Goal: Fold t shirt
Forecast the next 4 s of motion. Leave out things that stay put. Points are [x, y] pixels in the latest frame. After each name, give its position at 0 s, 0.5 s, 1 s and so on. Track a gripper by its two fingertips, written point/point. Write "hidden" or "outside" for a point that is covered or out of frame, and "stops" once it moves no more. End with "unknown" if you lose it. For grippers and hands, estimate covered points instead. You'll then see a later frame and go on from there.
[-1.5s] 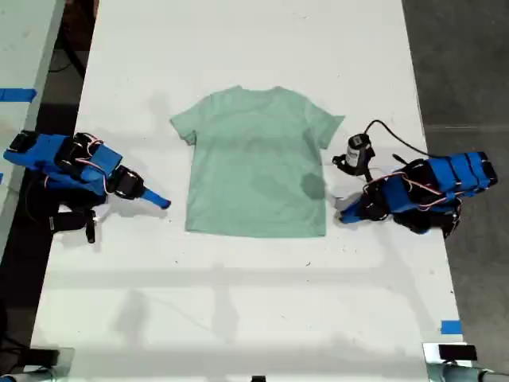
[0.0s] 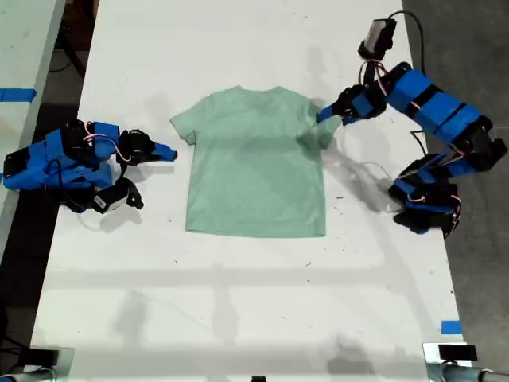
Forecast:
robot's right gripper: [344, 119]/[326, 115] [351, 122]/[337, 119] [346, 101]/[344, 101] [291, 105]/[290, 105] [286, 109]/[259, 112] [339, 132]/[338, 132] [347, 172]/[346, 172] stops

